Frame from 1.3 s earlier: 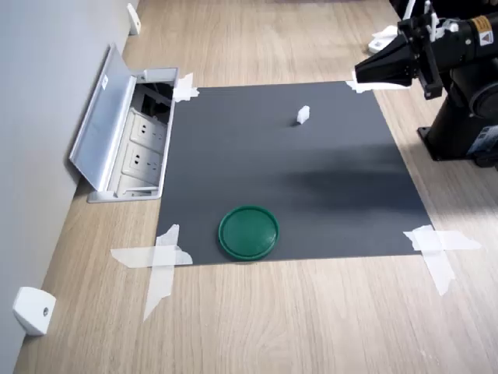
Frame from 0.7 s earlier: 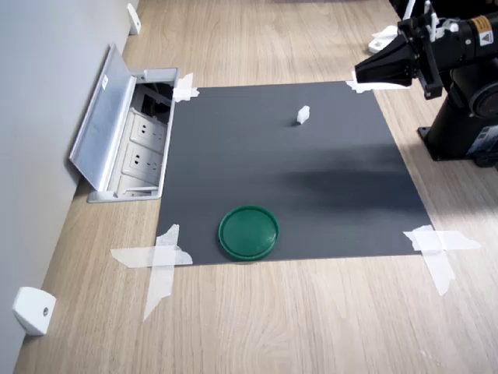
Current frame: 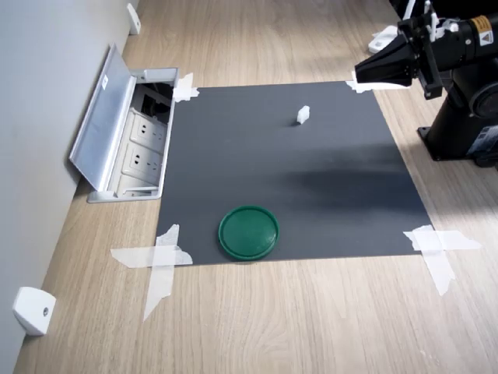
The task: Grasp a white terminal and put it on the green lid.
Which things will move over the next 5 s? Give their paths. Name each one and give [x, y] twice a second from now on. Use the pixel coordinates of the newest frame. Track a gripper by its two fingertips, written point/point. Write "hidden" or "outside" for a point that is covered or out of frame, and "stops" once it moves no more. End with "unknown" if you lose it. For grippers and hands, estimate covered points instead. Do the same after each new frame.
white terminal block: [303, 115] [303, 115] [303, 115] [303, 115] [303, 115] [303, 115] [303, 115] [303, 115] [303, 115] [300, 113] [274, 154]
black robot gripper: [356, 71]/[357, 77] [356, 70]/[358, 76] [359, 66]/[362, 71] [362, 62]/[365, 67] [355, 71]/[364, 83] [338, 77]/[353, 98] [313, 80]/[327, 100] [299, 98]/[314, 116] [298, 111]/[312, 125] [300, 115]/[305, 120] [273, 156]/[280, 161]

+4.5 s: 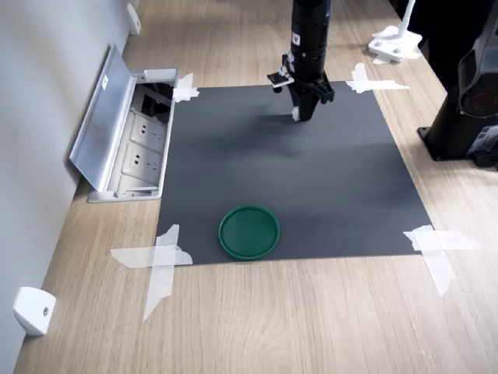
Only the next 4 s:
white terminal block: [300, 113] [274, 154] [249, 196] [246, 211] [249, 221] stops
black robot gripper: [300, 115]/[305, 120] [273, 156]/[280, 161] [247, 197]/[255, 203] [239, 207]/[256, 219] [236, 210]/[263, 229] [250, 123]/[266, 136] [282, 50]/[288, 57] [347, 47]/[350, 54] [352, 65]/[354, 72]

